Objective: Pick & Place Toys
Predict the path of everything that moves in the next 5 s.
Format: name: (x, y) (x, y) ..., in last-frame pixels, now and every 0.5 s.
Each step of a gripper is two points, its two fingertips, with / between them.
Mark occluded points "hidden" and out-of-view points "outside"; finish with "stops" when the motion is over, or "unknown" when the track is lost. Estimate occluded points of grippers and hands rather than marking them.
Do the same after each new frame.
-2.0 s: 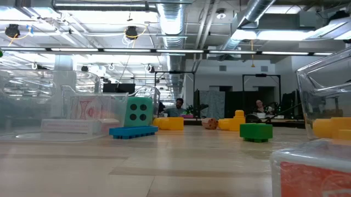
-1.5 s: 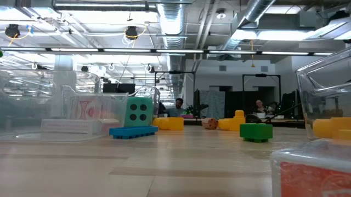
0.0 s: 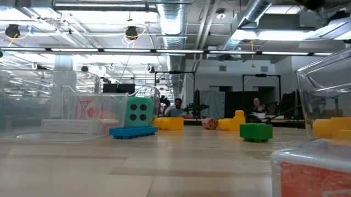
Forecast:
robot's left gripper: outside outside outside outside outside outside outside outside outside outside (278, 58)/(286, 59)
robot's right gripper: outside (338, 27)/(340, 33) outside outside outside outside outside outside outside outside outside

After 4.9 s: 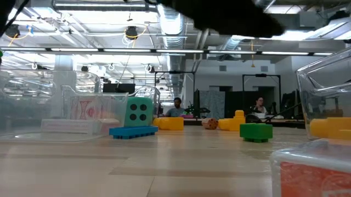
dark green toy block: (256, 132) (256, 132) (252, 131) (247, 129) (243, 128) (243, 128) (243, 128) (243, 128) (243, 128) (244, 128) (249, 116)
robot's left gripper: (274, 37)/(282, 37) (260, 100)/(259, 102) (265, 115)/(261, 116) (253, 126)/(249, 124) (232, 117)/(224, 112) (253, 88)/(246, 91) (259, 102)/(254, 115) (256, 113)/(253, 125) (252, 128)/(247, 141) (250, 131)/(247, 139) (254, 124)/(251, 131)

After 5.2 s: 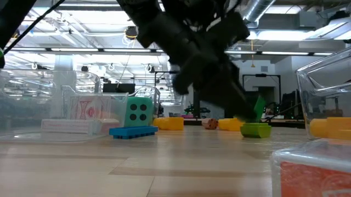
robot's left gripper: (258, 110)/(256, 116) outside outside outside outside outside outside outside outside outside outside

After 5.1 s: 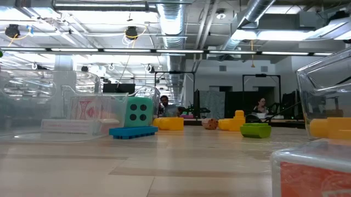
robot's right gripper: outside outside outside outside (255, 41)/(274, 40) (227, 79)/(245, 79) (228, 101)/(246, 102) (232, 111)/(250, 112) (233, 121)/(249, 120) (234, 127)/(244, 126) (234, 126)/(240, 126)

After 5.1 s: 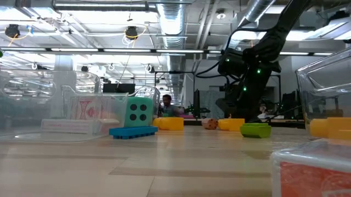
yellow toy block: (233, 121) (262, 83) (291, 44) (332, 26) hidden hidden hidden hidden hidden hidden hidden
brown wooden toy: (210, 124) (205, 124) (200, 124) (198, 124) (200, 124) (201, 124) stops
robot's right gripper: (234, 126)/(240, 126) (235, 94)/(240, 95) (270, 55)/(273, 61) outside outside outside outside outside outside outside outside

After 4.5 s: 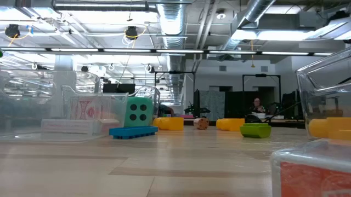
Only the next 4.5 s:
robot's right gripper: outside outside (245, 16)/(260, 31) (220, 70)/(244, 70) (217, 112)/(241, 102) (215, 101)/(240, 102) (218, 109)/(244, 113) (216, 110)/(241, 114) (217, 128)/(243, 129) (217, 128)/(243, 129)

